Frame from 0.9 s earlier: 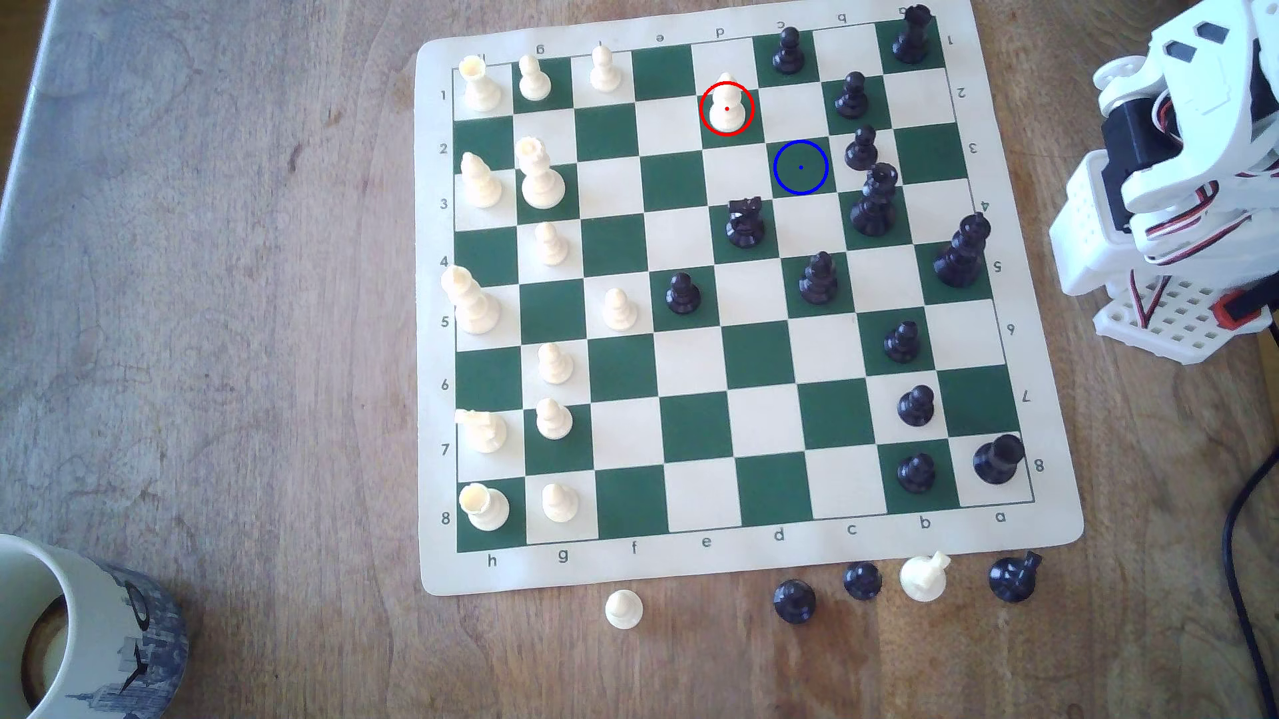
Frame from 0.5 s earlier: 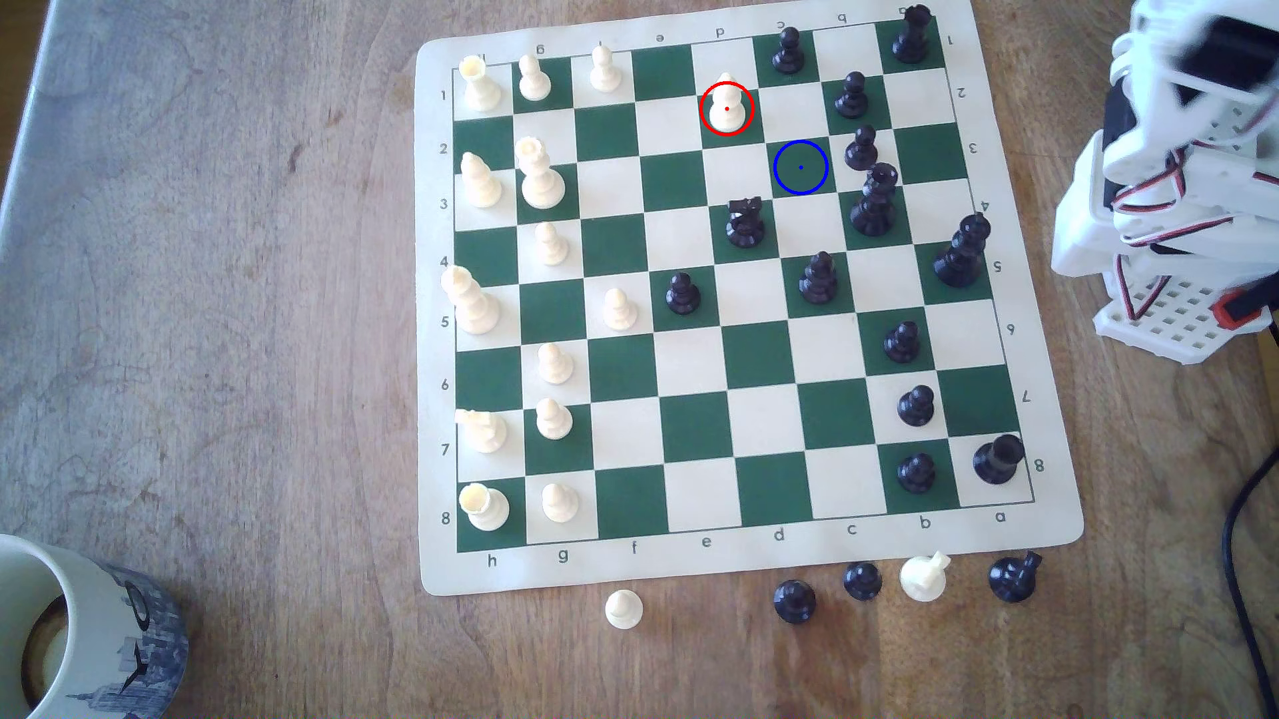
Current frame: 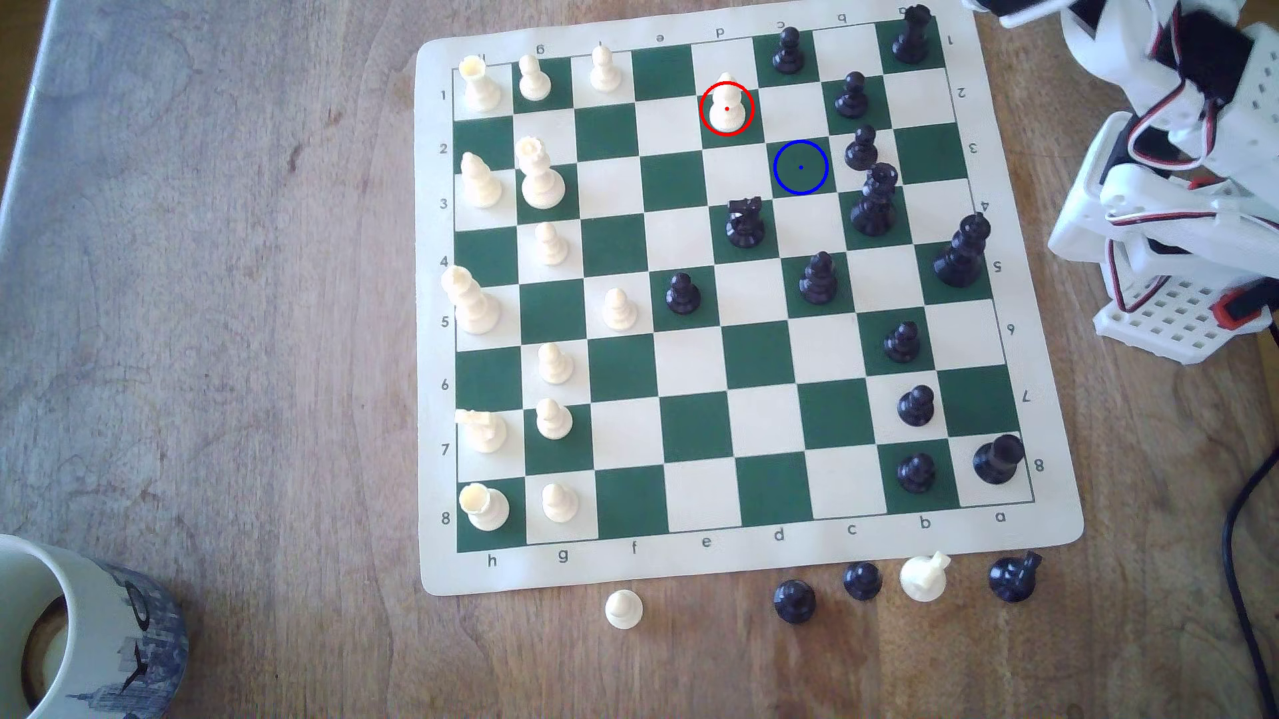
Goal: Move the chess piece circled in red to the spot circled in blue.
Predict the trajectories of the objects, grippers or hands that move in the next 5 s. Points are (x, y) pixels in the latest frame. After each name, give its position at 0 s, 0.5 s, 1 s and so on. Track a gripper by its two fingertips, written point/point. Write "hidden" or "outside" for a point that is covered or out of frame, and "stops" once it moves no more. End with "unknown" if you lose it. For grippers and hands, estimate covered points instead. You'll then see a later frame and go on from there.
gripper: outside outside outside (744, 46)/(756, 25) (725, 60)/(740, 35) (701, 71)/(715, 46) (701, 85)/(713, 63) (713, 107)/(724, 85) (707, 107)/(717, 86) (709, 108)/(716, 93) (713, 111)/(718, 100)

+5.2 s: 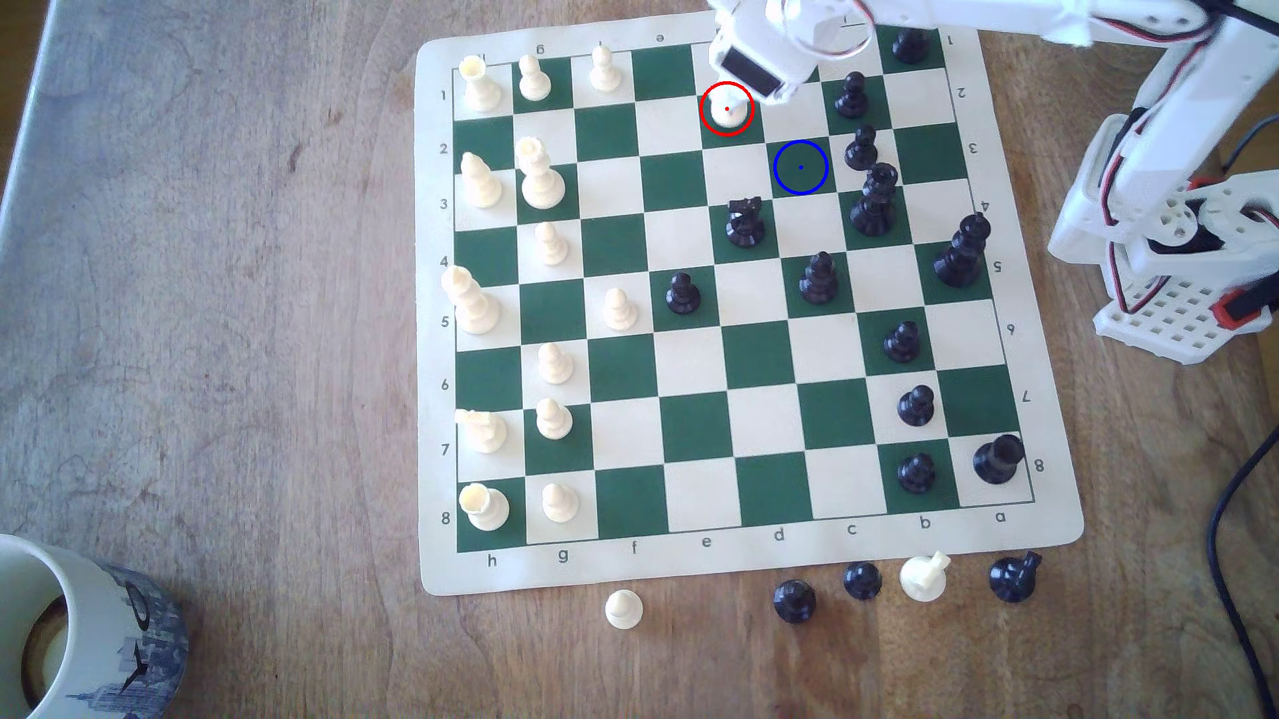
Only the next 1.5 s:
white chess bishop: (729, 100) (775, 88) (797, 136) (801, 151)
gripper: (712, 102)/(717, 91) (765, 91)/(770, 79) (789, 146)/(792, 134) (783, 157)/(786, 145)

